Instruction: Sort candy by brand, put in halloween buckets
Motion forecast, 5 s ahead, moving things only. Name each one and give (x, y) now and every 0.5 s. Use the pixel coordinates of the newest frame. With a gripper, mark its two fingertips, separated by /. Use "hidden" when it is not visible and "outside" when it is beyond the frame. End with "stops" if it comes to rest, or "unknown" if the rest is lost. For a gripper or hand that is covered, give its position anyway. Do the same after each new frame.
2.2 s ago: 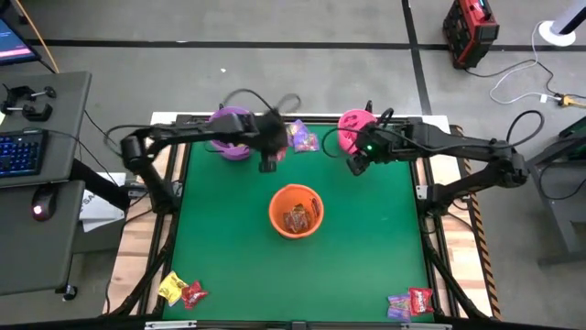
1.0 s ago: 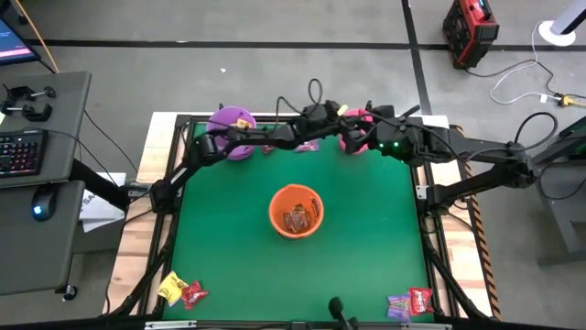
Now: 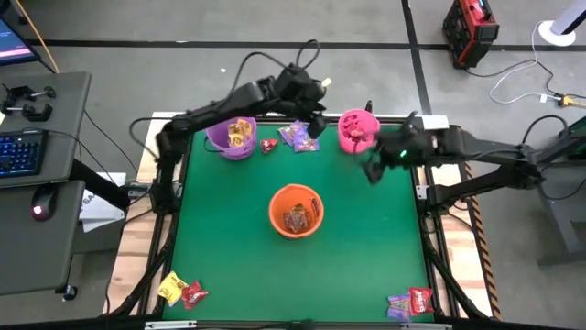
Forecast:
red candy packet: (420, 301) (420, 301) (420, 301) (421, 302) (428, 302) hidden hidden (353, 117) (353, 120) (353, 122) (352, 125)
robot's left gripper: (326, 110)/(331, 120) (294, 134)/(298, 145) (267, 124)/(271, 137) (267, 124)/(270, 136) (266, 121)/(270, 133) (249, 104)/(253, 116) (244, 111)/(247, 122) (250, 140)/(250, 150) (254, 178)/(251, 191) (258, 167)/(259, 179) (259, 160)/(260, 172)
robot's right gripper: (357, 161)/(367, 151) (399, 269)/(408, 260) (417, 299)/(424, 287) (417, 300)/(423, 286) (426, 294)/(426, 293) (401, 259)/(401, 259) (356, 158)/(356, 158) (365, 111)/(365, 111) (365, 112)/(365, 112) (365, 113)/(365, 113) (359, 119)/(371, 115)

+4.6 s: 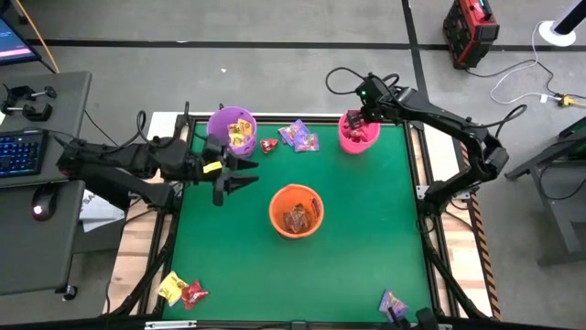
small red candy packet: (268, 145) (268, 145) (268, 145) (268, 145) (268, 145) (268, 145) (268, 145) (268, 145) hidden (329, 105) (334, 110)
robot's left gripper: (259, 165)/(259, 177) (260, 155)/(261, 167) (283, 127)/(288, 138) (282, 131)/(289, 140) (271, 131)/(274, 141) (270, 134)/(272, 144) (269, 134)/(272, 144) (269, 139)/(271, 149) (269, 143)/(269, 144) (303, 108)/(304, 108) (352, 121)/(352, 121)
robot's right gripper: (365, 114)/(366, 114) (356, 121)/(369, 116) (357, 118)/(371, 114) (346, 127)/(359, 120) (339, 127)/(352, 122) (331, 136)/(344, 131) (330, 136)/(343, 130) (330, 136)/(343, 131) (330, 137)/(343, 131) (337, 115)/(349, 110) (347, 106)/(358, 102)

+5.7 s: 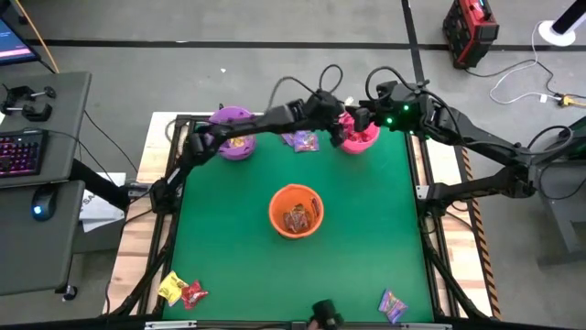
purple candy packet: (393, 306) (393, 306) (393, 306) (393, 306) (393, 306) hidden hidden (303, 216) (293, 213) stops
robot's left gripper: (342, 114)/(348, 123) (309, 132)/(314, 142) (283, 172)/(288, 181) (262, 178)/(264, 190) (258, 180)/(260, 192) (258, 178)/(261, 190) (258, 178)/(260, 190) (258, 178)/(261, 190) (258, 178)/(261, 190) (277, 151)/(282, 159) (297, 125)/(305, 130)
robot's right gripper: (346, 107)/(358, 103) (356, 156)/(365, 146) (363, 223)/(369, 212) (376, 284)/(387, 277) (385, 306)/(399, 297) (389, 305)/(397, 298) (351, 243)/(352, 242) (304, 200)/(305, 198) (297, 208)/(305, 191) (329, 174)/(344, 161) (333, 159)/(349, 147)

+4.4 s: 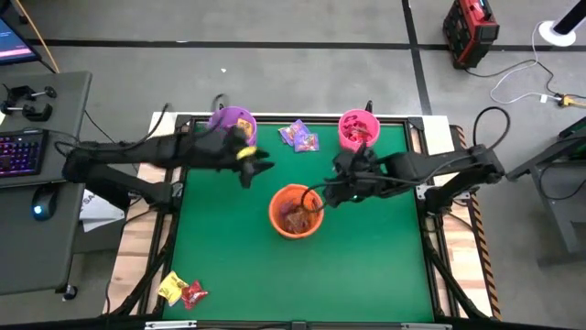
purple candy packet: (306, 142) (306, 142) (306, 142) (306, 144) (306, 146) (303, 148) (303, 148) (304, 147) (301, 138) (294, 153) (287, 187)
robot's left gripper: (269, 156)/(273, 164) (295, 126)/(303, 131) (292, 133)/(300, 137) (292, 140)/(299, 145) (295, 145)/(295, 145) (294, 123)/(294, 123) (294, 140)/(298, 145) (294, 144)/(302, 154) (292, 145)/(293, 146) (289, 144)/(289, 144) (286, 188)/(286, 189)
robot's right gripper: (324, 180)/(338, 166) (333, 162)/(348, 150) (331, 151)/(346, 140) (328, 140)/(345, 133) (329, 139)/(345, 132) (330, 138)/(346, 130) (330, 140)/(346, 131) (330, 139)/(346, 132) (331, 137)/(347, 129) (335, 138)/(352, 130) (337, 147)/(354, 139)

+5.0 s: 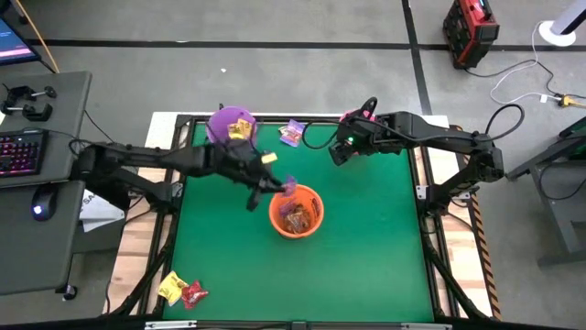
red candy packet: (193, 294) (193, 294) (193, 294) (195, 294) (211, 280) (244, 187) (299, 130) (345, 131) (355, 132) stops
purple candy packet: (287, 187) (300, 214) stops
robot's left gripper: (286, 188)/(286, 189) (283, 203)/(285, 215) (201, 278)/(207, 290) (187, 287)/(190, 300) (203, 287)/(204, 289) (247, 188)/(247, 188) (301, 131)/(301, 131) (348, 127)/(348, 127) (355, 117)/(358, 123) (334, 120)/(338, 130) (312, 134)/(318, 144)
robot's right gripper: (337, 147)/(354, 139) (338, 152)/(351, 138) (333, 162)/(344, 146) (329, 161)/(340, 146) (329, 161)/(340, 145) (335, 159)/(345, 142) (338, 126)/(354, 117) (339, 116)/(357, 110) (339, 118)/(357, 112) (345, 121)/(362, 113) (354, 142)/(366, 127)

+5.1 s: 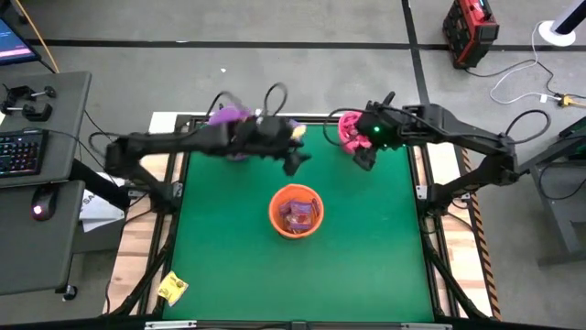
yellow candy packet: (172, 288) (172, 288) (172, 288) (171, 289) (202, 276) (248, 226) (237, 150) (234, 138) (236, 137) stops
robot's left gripper: (305, 143)/(312, 154) (249, 209)/(253, 222) (172, 260)/(176, 274) (170, 273)/(174, 287) (191, 287)/(191, 289) (265, 179)/(265, 179) (229, 119)/(231, 120) (251, 105)/(259, 110) (284, 130)/(291, 133) (294, 120)/(301, 124) (294, 117)/(301, 121)
robot's right gripper: (353, 147)/(364, 131) (338, 188)/(345, 171) (316, 204)/(327, 190) (313, 219)/(321, 202) (328, 224)/(334, 205) (350, 202)/(358, 182) (356, 179)/(368, 162) (352, 160)/(368, 150) (352, 148)/(369, 139) (351, 149)/(368, 140) (348, 147)/(364, 138)

